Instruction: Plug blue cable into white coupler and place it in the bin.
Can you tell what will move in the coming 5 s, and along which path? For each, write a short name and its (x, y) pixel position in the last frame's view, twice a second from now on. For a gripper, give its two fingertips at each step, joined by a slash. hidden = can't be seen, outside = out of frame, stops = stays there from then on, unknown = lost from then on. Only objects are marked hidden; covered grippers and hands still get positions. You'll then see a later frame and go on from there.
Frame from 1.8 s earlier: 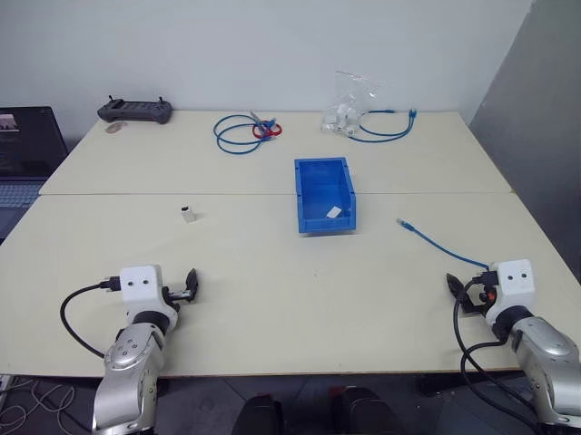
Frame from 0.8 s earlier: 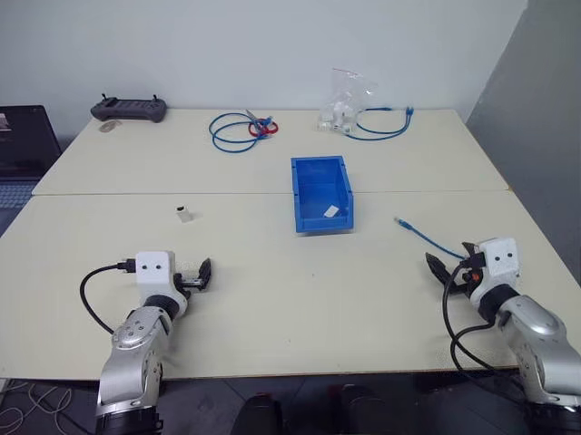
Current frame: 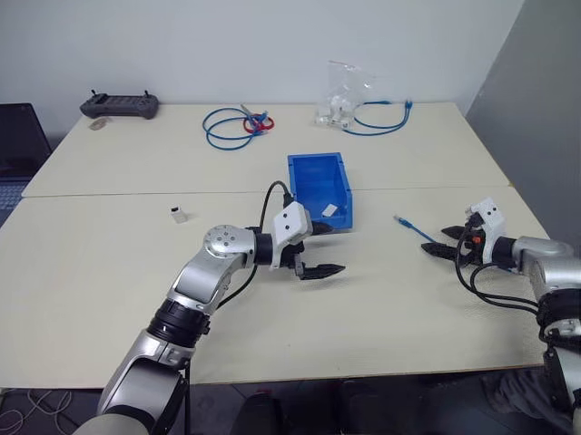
short blue ethernet cable: (452, 251) (451, 251) (445, 255) (368, 270) (339, 277) (338, 278) (355, 258) (384, 222) (401, 205) (399, 212) (401, 212)
white coupler: (179, 215) (178, 215) (173, 217) (184, 211) (190, 207) (187, 207) (185, 208) (186, 208) (190, 206) stops
left gripper: (346, 267)/(334, 228) (343, 271)/(331, 233) (327, 257)/(308, 221) (268, 329)/(236, 301) (240, 313)/(208, 288) (266, 283)/(253, 253) (299, 271)/(296, 246) (323, 252)/(320, 240) (339, 244)/(335, 239) (340, 252)/(335, 247) (340, 254)/(336, 248)
right gripper: (420, 246)/(440, 230) (423, 244)/(429, 236) (418, 243)/(419, 240) (348, 271)/(349, 263) (332, 285)/(337, 266) (360, 293)/(372, 269) (371, 287)/(384, 268) (368, 270)/(377, 259) (353, 254)/(359, 248) (337, 243)/(342, 239) (337, 238)/(340, 236)

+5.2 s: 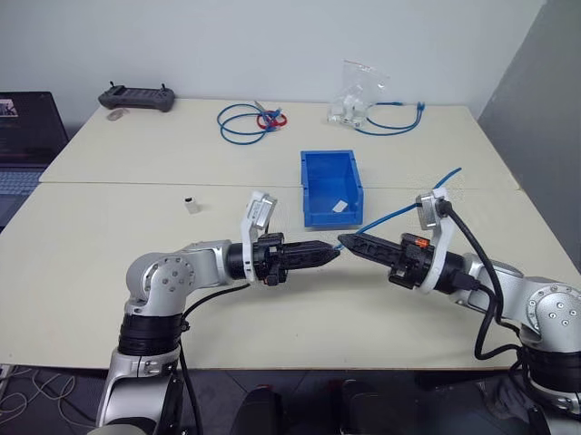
short blue ethernet cable: (401, 211) (401, 205) (408, 196) (411, 192) (410, 193) (409, 193) (389, 204) (378, 214) (367, 216) (351, 216) (344, 216)
white coupler: (192, 205) (195, 204) (202, 201) (223, 213) (271, 245) (318, 277) (331, 285) (329, 285) (328, 286) (325, 287) (323, 289)
left gripper: (340, 253)/(336, 247) (292, 239)/(275, 233) (236, 216)/(206, 214) (236, 219)/(206, 216) (281, 253)/(263, 245) (326, 288)/(321, 275) (339, 299)/(336, 283) (337, 298)/(335, 282) (336, 297)/(333, 282) (334, 298)/(331, 283) (330, 299)/(327, 283)
right gripper: (338, 237)/(340, 236) (340, 232)/(342, 230) (348, 225)/(351, 222) (350, 226)/(353, 223) (347, 235)/(350, 231) (345, 245)/(347, 239) (333, 264)/(335, 257) (329, 275)/(330, 268) (326, 281)/(327, 272) (321, 283)/(322, 274) (318, 283)/(319, 274)

